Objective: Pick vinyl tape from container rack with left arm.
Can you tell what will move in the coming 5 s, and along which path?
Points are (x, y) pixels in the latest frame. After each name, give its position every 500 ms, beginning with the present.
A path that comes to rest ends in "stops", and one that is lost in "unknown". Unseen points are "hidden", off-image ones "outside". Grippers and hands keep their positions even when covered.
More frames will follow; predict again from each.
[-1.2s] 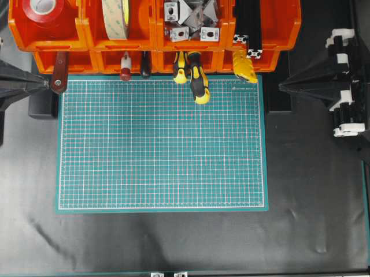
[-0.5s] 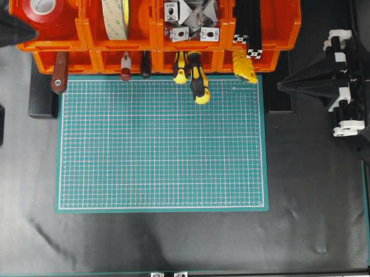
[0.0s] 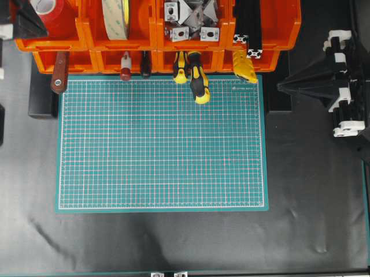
red vinyl tape roll: (43, 7) (43, 7) (43, 7) (43, 7) (46, 7) (48, 50) (100, 137) (148, 170) (157, 159) stops
robot's left gripper: (40, 30) (41, 21) (48, 23) (48, 24) (48, 22) (34, 20) (97, 181) (157, 186) (157, 169) stops
robot's right gripper: (295, 83) (296, 86) (299, 87) (300, 87) (306, 82) (311, 80) (319, 79) (329, 82) (329, 86) stops

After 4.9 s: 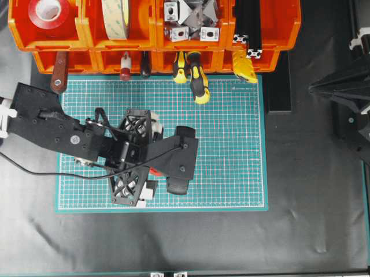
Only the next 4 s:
robot's left gripper: (157, 166) (150, 163) (72, 145) outside outside outside outside outside outside
robot's right gripper: (331, 84) (332, 85) (331, 85) (331, 85) (331, 86) (330, 90) (331, 90) (333, 91) (331, 99)

